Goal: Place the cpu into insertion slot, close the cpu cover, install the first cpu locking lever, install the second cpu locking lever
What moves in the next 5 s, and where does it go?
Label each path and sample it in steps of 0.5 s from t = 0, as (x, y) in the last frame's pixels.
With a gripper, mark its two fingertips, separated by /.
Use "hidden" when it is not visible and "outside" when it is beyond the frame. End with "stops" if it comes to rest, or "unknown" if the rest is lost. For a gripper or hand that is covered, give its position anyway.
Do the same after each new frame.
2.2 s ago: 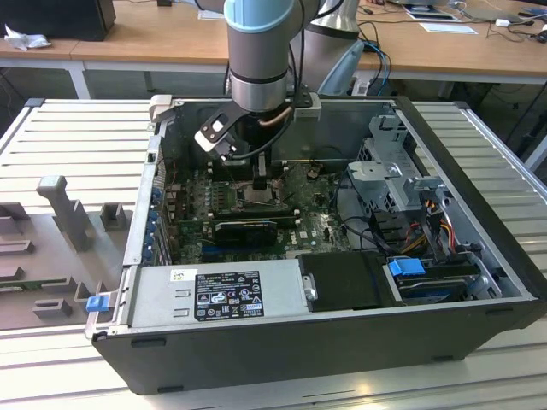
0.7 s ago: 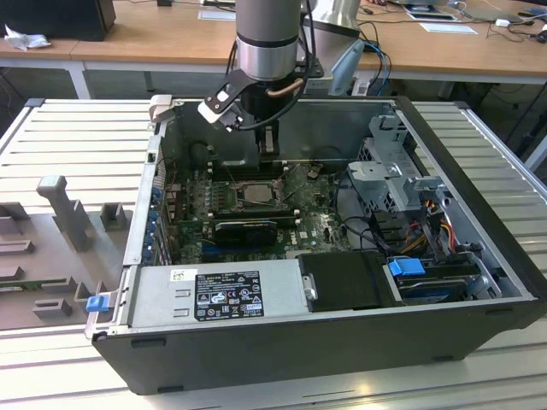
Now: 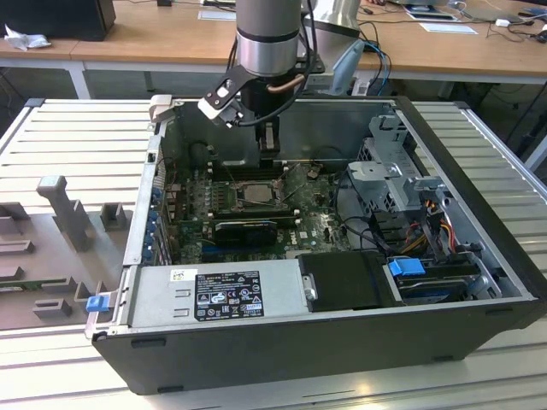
gripper: (266, 167)/(266, 167) (266, 167)/(266, 166) (266, 165)/(266, 165) (268, 162)/(268, 162) (270, 160)/(270, 160) (271, 160)/(271, 159) (271, 157)/(271, 157) (275, 155)/(275, 155) (279, 157)/(279, 156) (280, 162)/(280, 161) (287, 164)/(287, 164)

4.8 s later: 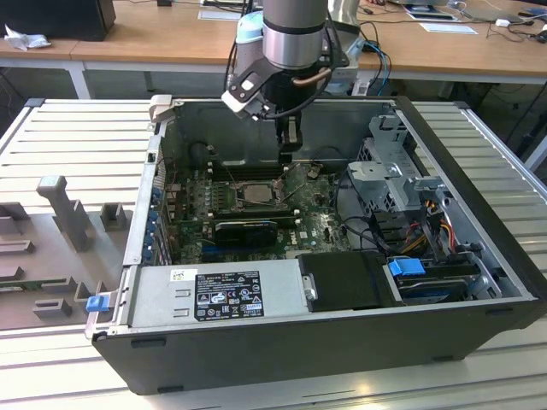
gripper: (285, 163)/(285, 163) (291, 167)/(291, 167) (297, 169)/(297, 168) (305, 171)/(305, 170) (314, 173)/(314, 172) (311, 175)/(311, 175) (308, 175)/(308, 175) (305, 175)/(305, 175) (303, 175)/(303, 175) stops

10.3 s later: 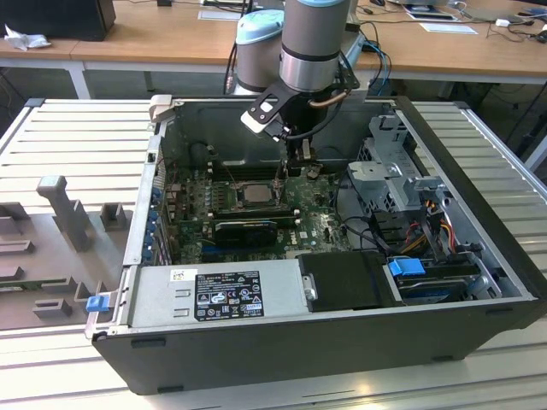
metal CPU socket cover: (279, 178) (279, 178) (279, 178) (278, 178) (278, 178) (277, 178) (273, 180) (265, 187) (258, 192) stops

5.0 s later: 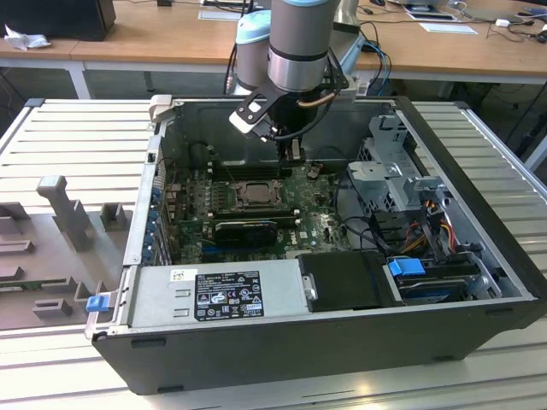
gripper: (284, 176)/(284, 176) (283, 176)/(283, 176) (279, 176)/(279, 176) (272, 178)/(271, 178) (263, 182)/(263, 182) (257, 182)/(257, 181) (256, 180)/(256, 180) stops

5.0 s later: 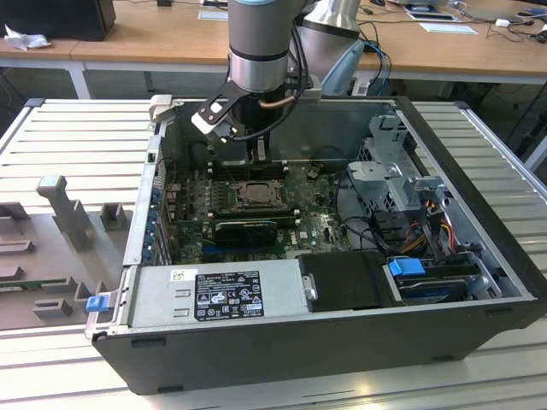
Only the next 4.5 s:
gripper: (256, 177)/(256, 177) (256, 175)/(256, 175) (256, 174)/(256, 173) (256, 173)/(256, 173) (257, 173)/(257, 173) (257, 174)/(257, 173) (257, 174)/(257, 174) (257, 174)/(257, 174) (258, 156)/(258, 155) (258, 156)/(258, 156)

